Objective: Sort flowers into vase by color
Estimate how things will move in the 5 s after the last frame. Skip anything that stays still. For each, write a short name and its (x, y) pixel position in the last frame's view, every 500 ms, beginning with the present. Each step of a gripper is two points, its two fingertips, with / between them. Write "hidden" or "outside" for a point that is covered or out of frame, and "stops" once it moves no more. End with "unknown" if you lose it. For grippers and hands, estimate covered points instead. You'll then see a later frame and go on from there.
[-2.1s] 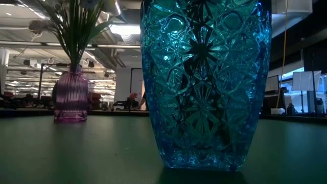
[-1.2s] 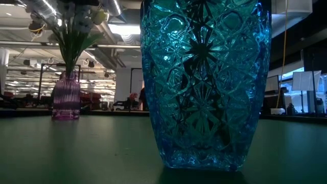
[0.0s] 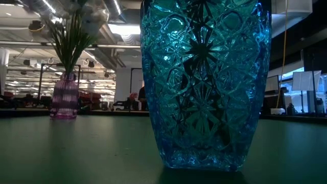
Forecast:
yellow tulip with green leaves: (75, 24) (75, 12) (74, 4) (66, 3) (55, 3) (49, 3) (46, 4) (50, 4) (60, 2) (59, 3) (56, 3)

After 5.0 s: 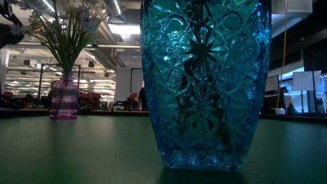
yellow tulip with green leaves: (56, 3) (57, 5) (56, 5) (55, 5) (54, 5) (62, 5) (65, 7) (67, 9) (70, 4) (68, 3) (62, 5)

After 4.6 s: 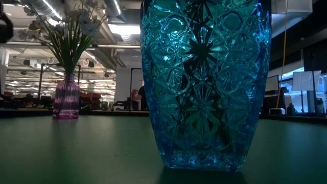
yellow tulip with green leaves: (67, 3) (60, 6) (63, 9) (71, 8) (77, 5) (80, 4) (82, 2) hidden hidden hidden hidden

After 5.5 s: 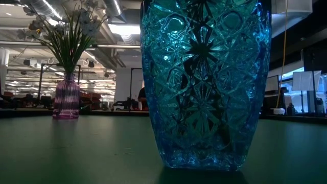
purple ribbed glass vase: (66, 98) (66, 98) (66, 98) (66, 98) (66, 99) (66, 99) (66, 99) (66, 99) (69, 99) (81, 99) (93, 100)
white flower bunch with grassy stems: (67, 40) (67, 40) (67, 40) (67, 41) (66, 44) (66, 44) (66, 44) (66, 45) (69, 46) (81, 51) (95, 53)
yellow tulip with green leaves: hidden (78, 2) (86, 6) (78, 10) (78, 13) (76, 14) (71, 12) (69, 16) (67, 20) (68, 26) (73, 29)
robot's left gripper: outside outside (90, 19)/(90, 19) (79, 22)/(79, 22) (79, 20)/(79, 20) (77, 27)/(77, 27) (73, 22)/(73, 22) (70, 22)/(71, 22) (70, 29)/(70, 29) (72, 34)/(72, 34) (77, 43)/(77, 43)

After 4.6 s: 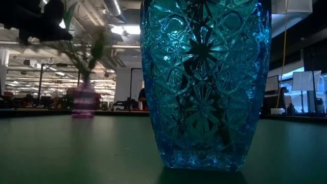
purple ribbed glass vase: (84, 99) (95, 100) (99, 100) (111, 100) (113, 100) (117, 100) (122, 100) (130, 100) (133, 101) stops
white flower bunch with grassy stems: (83, 52) (98, 53) (100, 54) (112, 56) (114, 55) (118, 56) (126, 55) (134, 56) stops
yellow tulip with green leaves: (68, 28) (75, 30) (88, 34) (102, 37) (106, 34) (111, 36) (115, 33) (119, 35) (119, 42) (122, 43) (123, 41)
robot's left gripper: (72, 38)/(72, 38) (79, 42)/(79, 42) (92, 44)/(92, 44) (106, 54)/(106, 54) (105, 42)/(105, 42) (115, 45)/(115, 45) (119, 41)/(119, 41) (120, 41)/(120, 41) (123, 53)/(123, 53) (125, 54)/(125, 54) (127, 52)/(127, 52)
robot's right gripper: outside outside outside outside outside outside (180, 37)/(183, 39) (160, 73)/(163, 74) (135, 70)/(142, 73) (130, 75)/(142, 79) (128, 78)/(140, 82)

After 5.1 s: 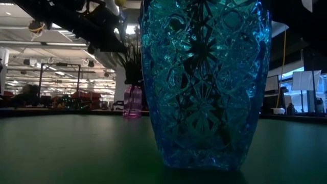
purple ribbed glass vase: (133, 100) (123, 99) (118, 99) stops
white flower bunch with grassy stems: (132, 56) (125, 52) (121, 49) stops
yellow tulip with green leaves: (123, 40) (122, 44) (119, 44) (116, 39) (113, 35) (115, 41) (115, 48) stops
robot's left gripper: (127, 52)/(127, 52) (125, 50)/(126, 49) (120, 55)/(121, 55) (117, 59)/(118, 59) (116, 31)/(118, 26) (116, 39)/(116, 39) (115, 35)/(116, 33) (99, 13)/(98, 5) (76, 34)/(72, 26) (94, 44)/(90, 35) (94, 36)/(86, 27)
robot's right gripper: (127, 79)/(139, 82) (121, 80)/(126, 82) (110, 75)/(116, 77) (111, 75)/(116, 77) (112, 77)/(118, 79) (113, 76)/(118, 78) (116, 74)/(123, 77) (119, 54)/(128, 59) (141, 40)/(148, 46) (217, 10)/(216, 19) (251, 32)/(248, 39)

